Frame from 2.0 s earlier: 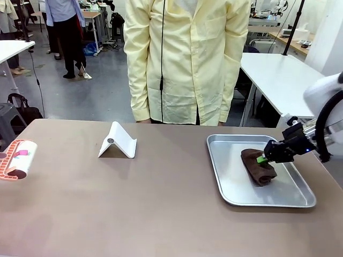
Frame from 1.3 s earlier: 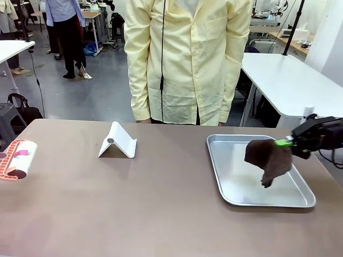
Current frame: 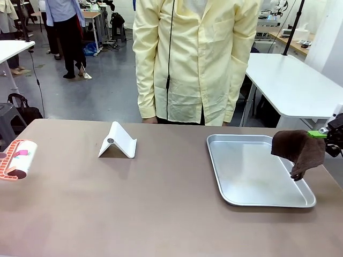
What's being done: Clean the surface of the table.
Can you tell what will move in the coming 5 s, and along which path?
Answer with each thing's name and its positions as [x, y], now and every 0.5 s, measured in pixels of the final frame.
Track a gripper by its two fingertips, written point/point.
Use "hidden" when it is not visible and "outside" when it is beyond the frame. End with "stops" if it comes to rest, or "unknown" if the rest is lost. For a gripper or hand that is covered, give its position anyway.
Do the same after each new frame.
brown cloth: [300, 150] [300, 150] [300, 150] [283, 138] [232, 127] [189, 134] [185, 152] [184, 161] [183, 164] stops
pink lint roller with black handle: [9, 157] [9, 157] [9, 157] [16, 148] [57, 111] [94, 109] [113, 119] [123, 130] [125, 132] stops
robot's left gripper: outside outside outside outside [37, 102]/[35, 107] [85, 98]/[79, 101] [107, 107]/[102, 110] [120, 119]/[114, 120] stops
robot's right gripper: [307, 138]/[308, 136] [307, 138]/[308, 136] [307, 138]/[308, 136] [286, 125]/[287, 123] [236, 114]/[236, 112] [190, 121]/[189, 119] [183, 140]/[182, 139] [183, 151]/[182, 150] stops

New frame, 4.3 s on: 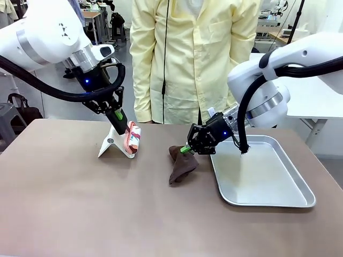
robot's left gripper: [122, 120]/[116, 121] [121, 120]/[116, 121] [122, 119]/[117, 121] [124, 123]/[119, 124] [124, 123]/[119, 125] [121, 122]/[115, 124] [121, 123]/[116, 125] [123, 122]/[115, 125] [125, 121]/[111, 126] [125, 115]/[103, 123] [115, 108]/[93, 118]
robot's right gripper: [182, 153]/[181, 152] [183, 154]/[181, 152] [183, 153]/[182, 152] [182, 157]/[181, 156] [183, 160]/[182, 159] [182, 161]/[181, 160] [182, 161]/[181, 160] [182, 163]/[180, 161] [185, 166]/[178, 157] [189, 168]/[177, 150] [190, 167]/[177, 149]

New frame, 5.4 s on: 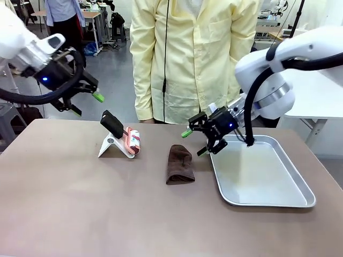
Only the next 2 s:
robot's left gripper: [104, 103]/[84, 115] [71, 108]/[63, 125] [39, 114]/[46, 136] [38, 107]/[47, 130] [36, 108]/[45, 131]
robot's right gripper: [196, 156]/[182, 138] [215, 144]/[203, 122] [252, 156]/[251, 129] [272, 148]/[278, 120] [269, 149]/[274, 121]

